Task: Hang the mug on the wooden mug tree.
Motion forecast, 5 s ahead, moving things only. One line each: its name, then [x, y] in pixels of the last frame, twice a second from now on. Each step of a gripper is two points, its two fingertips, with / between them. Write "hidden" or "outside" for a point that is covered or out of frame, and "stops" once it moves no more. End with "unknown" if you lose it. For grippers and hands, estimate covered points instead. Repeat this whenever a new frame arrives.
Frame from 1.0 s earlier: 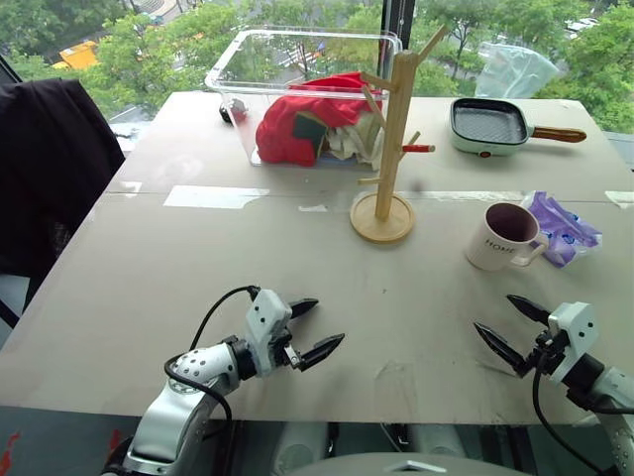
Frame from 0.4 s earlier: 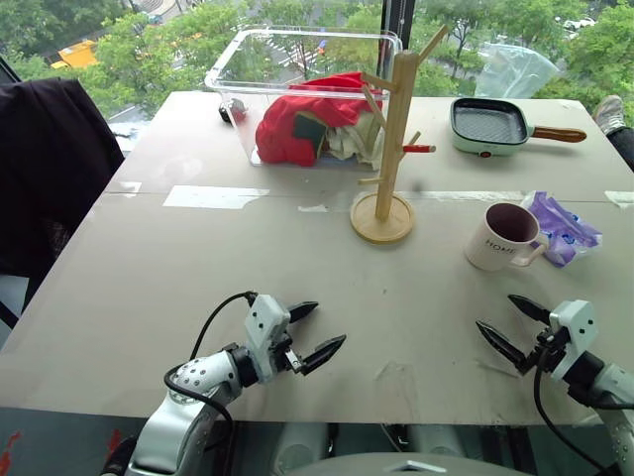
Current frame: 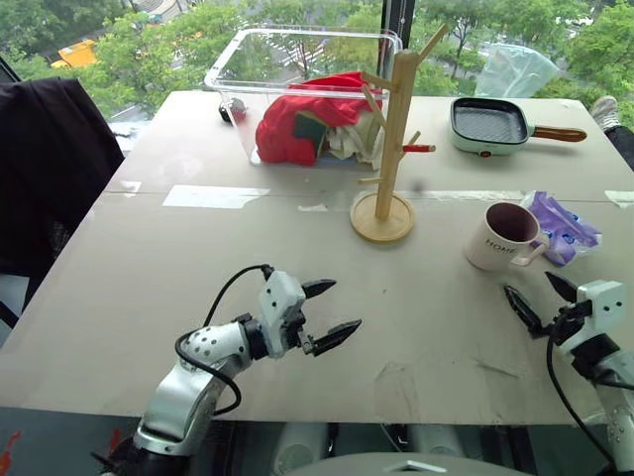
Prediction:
pale pink mug: [503, 237] [503, 237] [494, 232] [481, 241] [481, 241] [481, 241] [474, 228] [453, 198] [423, 184] [409, 185] [411, 186]
left gripper: [337, 282]/[362, 319] [385, 267]/[403, 320] [387, 265]/[407, 316] [371, 258]/[393, 303] [369, 259]/[393, 303] [369, 258]/[392, 302] [359, 238]/[387, 277] [343, 213]/[380, 244] [340, 213]/[379, 244] [338, 212]/[378, 243] [335, 216]/[374, 245]
right gripper: [504, 285]/[545, 271] [515, 256]/[560, 254] [514, 253]/[524, 251] [506, 249]/[511, 245] [502, 250]/[510, 244] [498, 253]/[507, 245] [494, 228]/[501, 221] [476, 176]/[478, 167] [441, 157]/[445, 144] [436, 168]/[449, 141] [458, 189]/[482, 150]

